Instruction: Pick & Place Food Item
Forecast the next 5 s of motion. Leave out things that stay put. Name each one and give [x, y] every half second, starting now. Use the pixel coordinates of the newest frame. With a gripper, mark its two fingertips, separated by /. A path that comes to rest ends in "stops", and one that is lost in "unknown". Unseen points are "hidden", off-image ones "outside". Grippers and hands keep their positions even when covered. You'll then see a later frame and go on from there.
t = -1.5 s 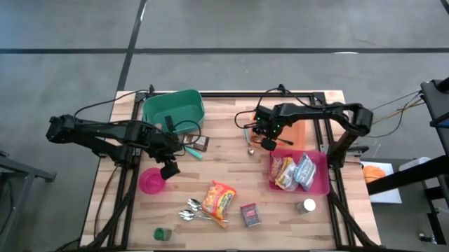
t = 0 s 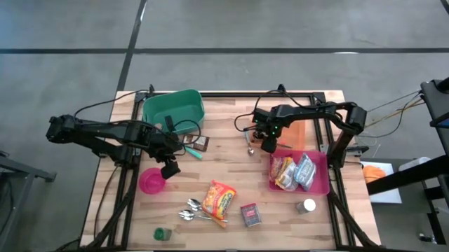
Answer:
robot's left gripper: [175, 159]/[180, 172] [175, 160]/[180, 171] [174, 156]/[184, 164] [178, 156]/[189, 161] [178, 156]/[189, 161] [179, 154]/[187, 164] stops
robot's right gripper: [268, 143]/[271, 137] [271, 138]/[275, 131] [267, 144]/[274, 139] [263, 169]/[270, 164] [254, 193]/[262, 187] [244, 209]/[254, 204] [244, 213]/[256, 207] [242, 220]/[260, 213] stops

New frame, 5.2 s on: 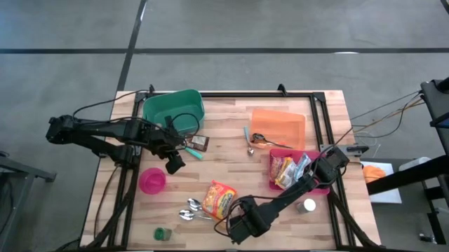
red-topped spice tin: hidden hidden [227, 201] [221, 189] [215, 178] [213, 174] [210, 172] [202, 163] [188, 143] [184, 129] [182, 117]
robot's left gripper: [178, 154]/[184, 165] [179, 156]/[185, 167] [188, 166]/[192, 175] [196, 175]/[199, 181] [210, 174]/[214, 178] [213, 173]/[216, 176] [212, 171]/[214, 174] [201, 162]/[204, 164] [185, 138]/[191, 139] [182, 118]/[190, 119] [180, 113]/[188, 113]
robot's right gripper: [244, 222]/[260, 215] [242, 222]/[254, 215] [229, 212]/[238, 202] [220, 197]/[227, 184] [218, 186]/[224, 172] [216, 183]/[220, 168] [214, 182]/[220, 162] [214, 176]/[222, 156] [226, 164]/[239, 146] [238, 164]/[250, 145] [244, 161]/[255, 141]

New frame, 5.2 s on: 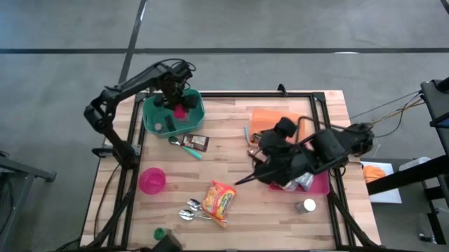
red-topped spice tin: [181, 113] [178, 114] [176, 116] [175, 121] [175, 122] [175, 122] [175, 122] [175, 122] hidden [175, 121] [175, 121]
robot's left gripper: [178, 112]/[187, 112] [174, 114]/[182, 115] [175, 115]/[183, 117] [173, 121]/[181, 123] [173, 124]/[180, 125] [171, 122]/[184, 125] [171, 115]/[184, 118] [180, 124]/[189, 131] [184, 156]/[190, 163] [195, 178]/[202, 182] [196, 179]/[202, 183]
robot's right gripper: [250, 153]/[260, 133] [266, 129]/[278, 113] [253, 143]/[261, 129] [252, 146]/[260, 132] [252, 146]/[260, 132] [252, 147]/[260, 132] [252, 148]/[260, 133] [253, 148]/[261, 134] [256, 163]/[261, 148] [257, 173]/[263, 159] [243, 187]/[249, 173]

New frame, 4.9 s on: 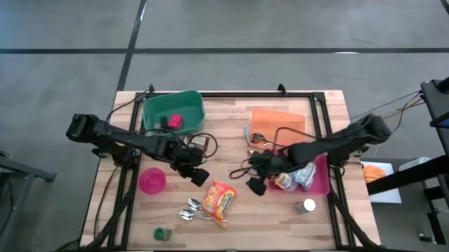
orange snack bag: [219, 200] [219, 200] [218, 200] [218, 200] [219, 200] [221, 200] [227, 192] [240, 177] [257, 163] [276, 158] [289, 158]
robot's right gripper: [246, 184]/[253, 170] [237, 195]/[242, 179] [231, 196]/[235, 182] [230, 199]/[234, 186] [231, 197]/[233, 191] [233, 194]/[233, 193] [237, 189]/[237, 189] [245, 177]/[245, 177] [260, 163]/[260, 163] [277, 157]/[277, 156] [299, 147]/[299, 147]

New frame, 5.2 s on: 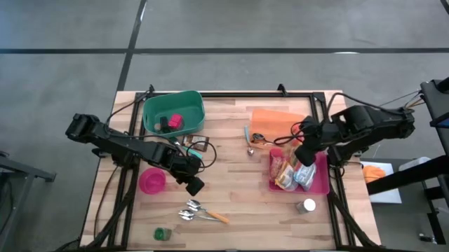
orange snack bag: [293, 159] [301, 169] [308, 176] [316, 180] [321, 183] [323, 181] [322, 178] [321, 174] stops
robot's right gripper: [301, 148]/[301, 148] [308, 165]/[308, 165] [321, 175]/[321, 175] [326, 178]/[326, 178] [335, 181]/[335, 180] [334, 178]/[334, 178] [327, 171]/[327, 170] [319, 163]/[319, 163] [316, 164]/[316, 164] [311, 168]/[315, 163] [310, 161]/[317, 154]

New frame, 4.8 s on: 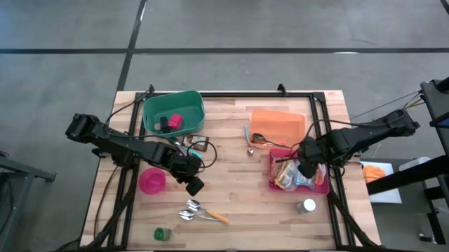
robot's right gripper: [308, 165]/[314, 158] [317, 167]/[319, 165] [322, 170]/[322, 170] [323, 179]/[323, 179] [315, 175]/[315, 175] [311, 179]/[311, 179] [308, 191]/[308, 189] [306, 203]/[304, 189] [310, 213]/[307, 197] [311, 217]/[309, 200] [312, 213]/[311, 198]

